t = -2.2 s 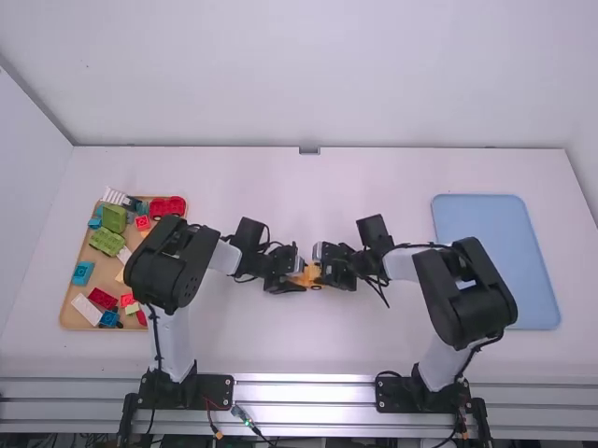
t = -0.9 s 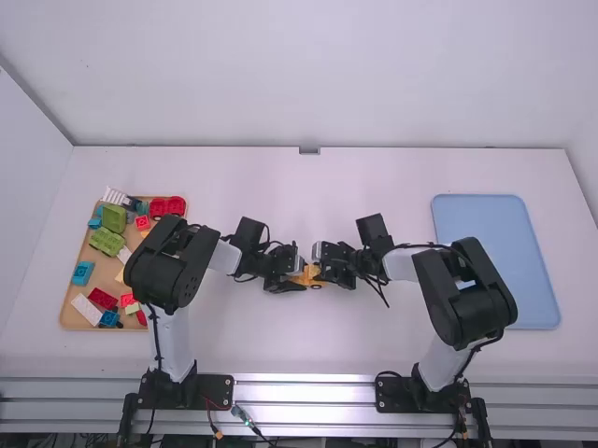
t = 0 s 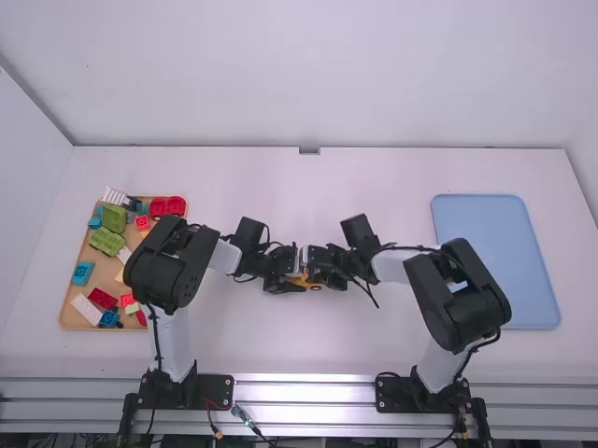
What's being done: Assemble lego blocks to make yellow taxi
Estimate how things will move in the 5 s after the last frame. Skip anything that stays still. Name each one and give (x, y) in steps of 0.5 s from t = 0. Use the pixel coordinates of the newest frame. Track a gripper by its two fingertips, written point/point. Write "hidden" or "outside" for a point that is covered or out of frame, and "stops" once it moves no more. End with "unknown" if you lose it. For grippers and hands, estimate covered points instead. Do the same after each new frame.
robot's right gripper: (308, 278)/(308, 268) (311, 278)/(311, 268) (312, 278)/(312, 268) (312, 277)/(312, 268) (312, 277)/(312, 268) (312, 278)/(313, 268) (314, 279)/(316, 263) (314, 280)/(317, 252) (313, 280)/(316, 244) (318, 261)/(318, 261) (315, 270)/(315, 270)

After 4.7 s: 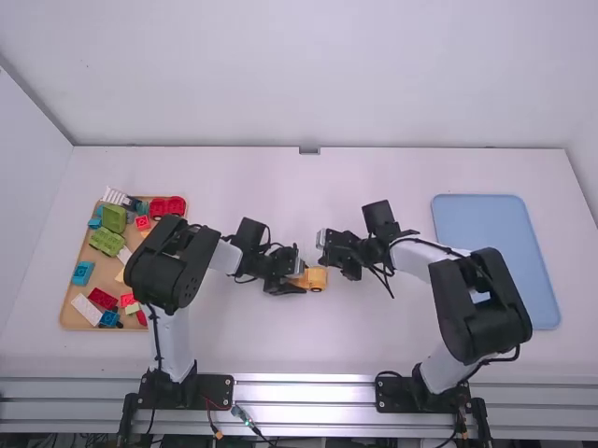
robot's left gripper: (308, 270)/(305, 291) (308, 270)/(305, 291) (308, 271)/(305, 291) (307, 269)/(305, 290) (307, 268)/(306, 288) (308, 254)/(307, 289) (294, 247)/(297, 281) (219, 226)/(238, 256) (127, 251)/(167, 244) (82, 267)/(124, 256) (104, 268)/(135, 277)
robot's right gripper: (319, 262)/(319, 262) (312, 274)/(312, 274) (311, 275)/(311, 275) (310, 274)/(310, 274) (317, 252)/(319, 223) (335, 237)/(350, 206) (331, 230)/(347, 198) (331, 222)/(347, 190) (330, 212)/(347, 179) (330, 199)/(351, 168) (335, 189)/(360, 160)

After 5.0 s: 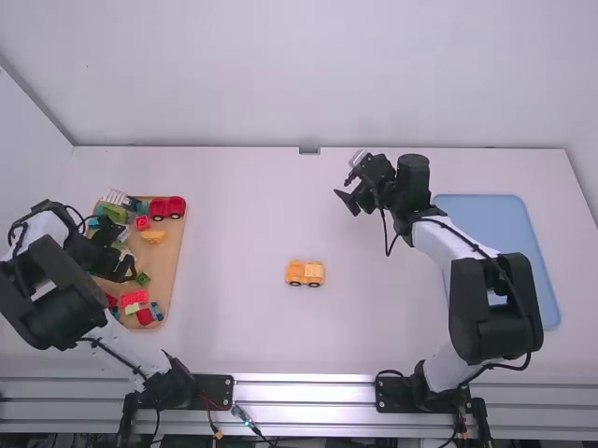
yellow square brick: (124, 275) hidden (124, 272) hidden hidden hidden hidden hidden (119, 246) (182, 223) (245, 201)
robot's left gripper: (104, 268)/(135, 277) (106, 273)/(130, 282) (103, 270)/(134, 282) (110, 270)/(128, 279) (116, 272)/(131, 280) (117, 274)/(132, 281) (117, 277)/(131, 283) (123, 280)/(129, 283) (117, 252)/(123, 254) (154, 208)/(160, 211) (242, 188)/(248, 193)
robot's right gripper: (335, 189)/(360, 160) (335, 184)/(360, 156) (335, 184)/(360, 156) (335, 184)/(360, 156) (335, 186)/(360, 157) (337, 185)/(362, 157) (337, 185)/(362, 157) (337, 185)/(362, 157) (320, 188)/(341, 155) (309, 187)/(331, 155) (314, 173)/(338, 157)

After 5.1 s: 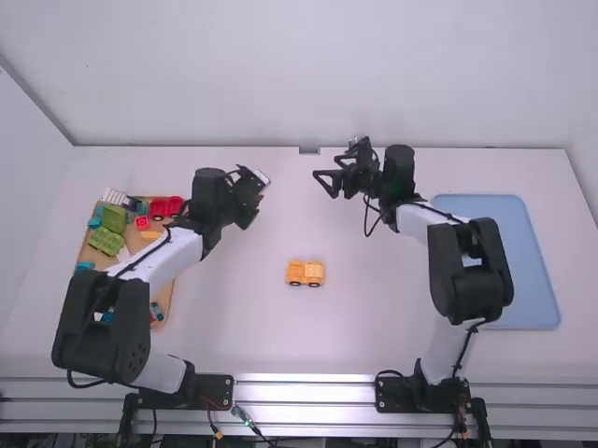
yellow square brick: (258, 196) (278, 193) (287, 189) (292, 189) (294, 191) (290, 197) (286, 202) (281, 211) (273, 238) (267, 259) (265, 263)
robot's left gripper: (253, 190)/(258, 195) (280, 188)/(286, 193) (286, 191)/(292, 195) (290, 190)/(296, 194) (293, 191)/(299, 195) (282, 186)/(311, 205) (256, 205)/(283, 226) (172, 187)/(205, 202) (142, 194)/(175, 207) (140, 199)/(174, 209) (139, 199)/(174, 208)
robot's right gripper: (313, 173)/(334, 158) (290, 191)/(301, 176) (283, 191)/(293, 177) (281, 188)/(289, 178) (283, 186)/(288, 181) (284, 184)/(289, 179) (297, 178)/(304, 173) (266, 213)/(271, 204) (252, 258)/(254, 247) (255, 268)/(255, 258) (250, 273)/(250, 263)

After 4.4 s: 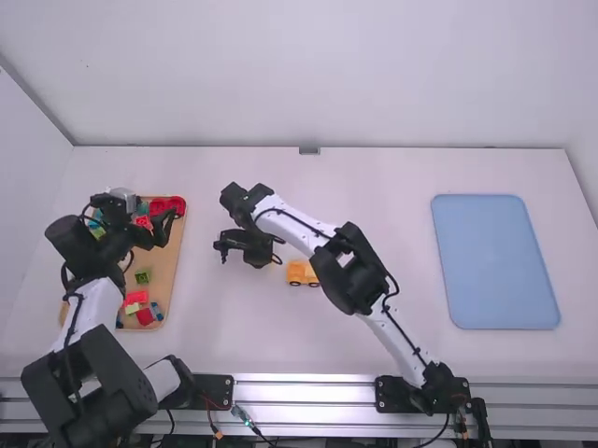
yellow square brick: (267, 259) (266, 263) (264, 267) stops
robot's left gripper: (140, 197)/(174, 208) (139, 199)/(174, 208) (139, 199)/(174, 208) (139, 199)/(174, 208) (139, 199)/(174, 208) (155, 203)/(185, 219) (231, 222)/(246, 258) (272, 246)/(273, 283) (270, 249)/(267, 277) (260, 254)/(259, 278) (264, 259)/(264, 282)
robot's right gripper: (258, 265)/(259, 255) (252, 270)/(252, 260) (255, 277)/(255, 267) (255, 286)/(254, 256) (254, 263)/(256, 232) (276, 204)/(291, 172) (306, 227)/(322, 195) (320, 240)/(332, 209) stops

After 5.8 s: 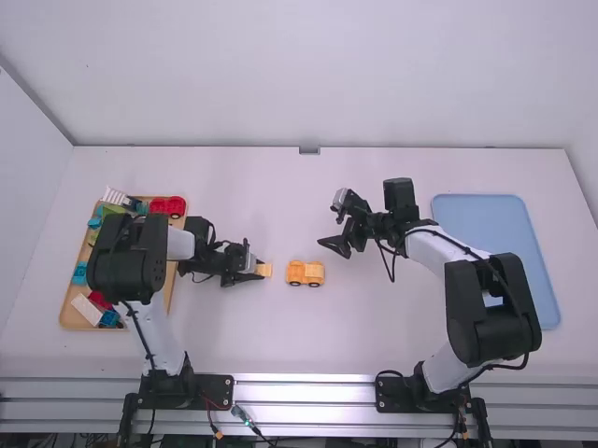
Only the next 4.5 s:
yellow square brick: (263, 271) (265, 270) (266, 269) (267, 269) (267, 268) (273, 268) (289, 270) stops
robot's left gripper: (265, 266)/(264, 276) (267, 267)/(266, 277) (270, 262)/(268, 279) (271, 264)/(271, 275) (271, 266)/(271, 275) (276, 261)/(276, 271) (295, 263)/(294, 273) (300, 265)/(299, 275) (297, 262)/(297, 272) (295, 269)/(295, 279)
robot's right gripper: (319, 240)/(330, 209) (312, 271)/(319, 236) (312, 275)/(321, 240) (312, 276)/(321, 241) (313, 281)/(320, 247) (307, 287)/(314, 254) (305, 285)/(308, 258) (303, 285)/(304, 266) stops

